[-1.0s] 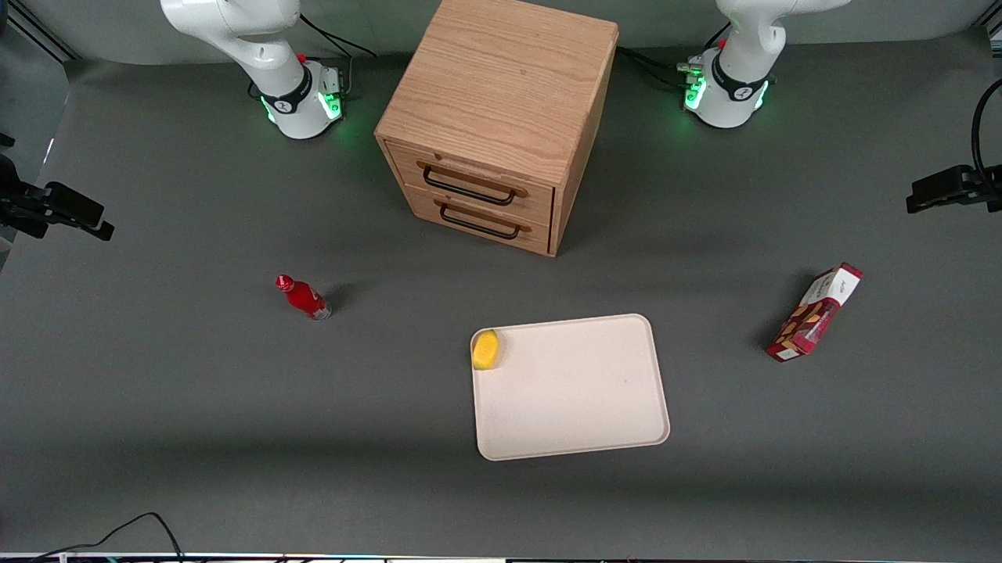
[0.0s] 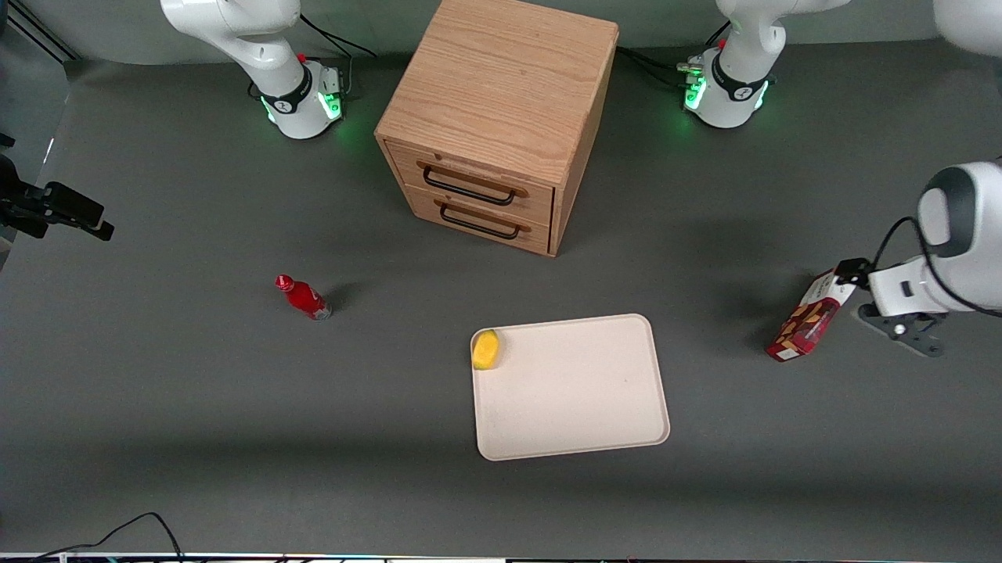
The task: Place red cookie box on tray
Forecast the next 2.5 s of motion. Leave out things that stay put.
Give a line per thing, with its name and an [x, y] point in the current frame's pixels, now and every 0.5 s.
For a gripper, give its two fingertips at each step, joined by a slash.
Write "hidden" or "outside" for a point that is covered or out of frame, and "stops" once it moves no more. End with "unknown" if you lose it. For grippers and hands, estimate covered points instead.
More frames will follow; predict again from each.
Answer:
red cookie box: [814, 313] [815, 313] [827, 303] [809, 267] [662, 347] [648, 358]
right gripper: [836, 280]/[841, 264] [809, 297]/[813, 280] [830, 292]/[835, 276] [815, 261]/[816, 242] [645, 339]/[653, 325] [632, 352]/[640, 338]

